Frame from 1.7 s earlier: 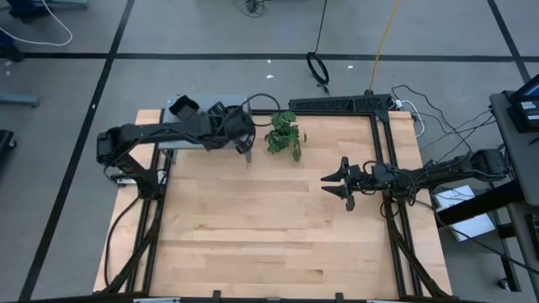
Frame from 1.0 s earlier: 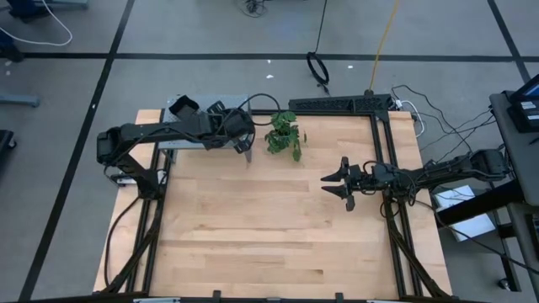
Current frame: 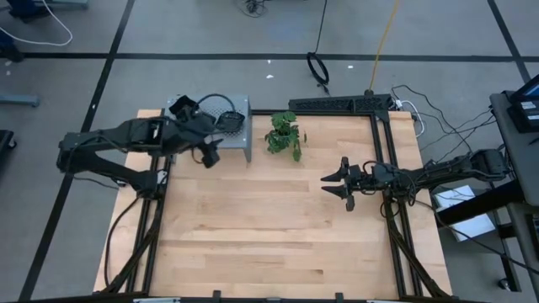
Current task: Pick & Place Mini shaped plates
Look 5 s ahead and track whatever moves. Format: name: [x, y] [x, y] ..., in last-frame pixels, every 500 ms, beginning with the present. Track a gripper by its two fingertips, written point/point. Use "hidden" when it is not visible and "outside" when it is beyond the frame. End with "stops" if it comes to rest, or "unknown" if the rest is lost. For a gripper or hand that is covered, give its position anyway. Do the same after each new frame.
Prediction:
robot's left gripper: [216, 125]/[224, 138] [203, 134]/[213, 146] [216, 146]/[224, 159] [229, 154]/[233, 167] [227, 153]/[231, 166] [217, 150]/[221, 165] [201, 142]/[205, 157] [198, 144]/[202, 158] [200, 145]/[205, 158] [204, 149]/[209, 163] [204, 149]/[209, 163]

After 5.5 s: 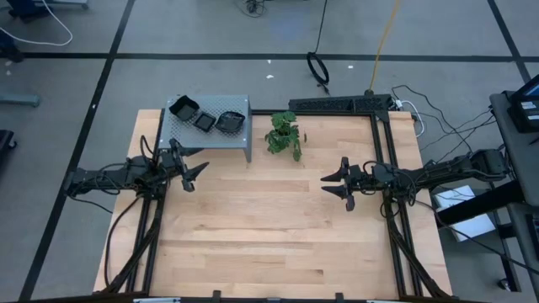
robot's right gripper: [322, 188]/[322, 181] [322, 188]/[322, 181] [328, 183]/[328, 176] [334, 175]/[334, 168] [340, 166]/[340, 160] [343, 155]/[345, 149] [348, 143]/[351, 138] stops

